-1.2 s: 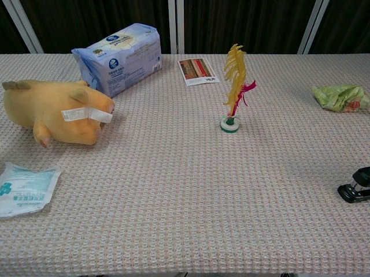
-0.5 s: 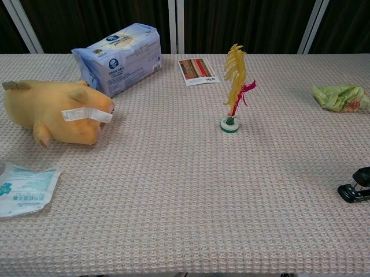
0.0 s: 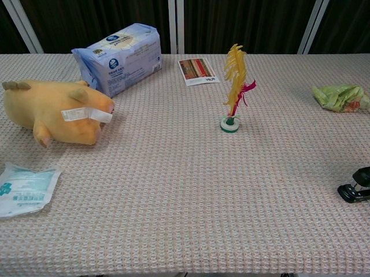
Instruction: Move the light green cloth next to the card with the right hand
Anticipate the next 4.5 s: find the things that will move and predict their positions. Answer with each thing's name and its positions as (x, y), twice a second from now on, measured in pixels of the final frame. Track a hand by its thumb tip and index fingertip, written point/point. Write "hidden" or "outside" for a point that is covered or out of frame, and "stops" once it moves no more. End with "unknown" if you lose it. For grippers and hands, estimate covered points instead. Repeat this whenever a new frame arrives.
crumpled light green bag: (342, 98) (342, 98) (342, 98) (342, 93) (343, 80) (282, 18) (223, 54) (212, 86) (213, 89) (213, 89)
right robot hand: outside outside (367, 116)/(361, 81) (351, 107)/(352, 82) (343, 89)/(351, 72) (283, 29)/(292, 10) (234, 62)/(230, 46) (238, 62)/(219, 56) (258, 53)/(247, 25) outside

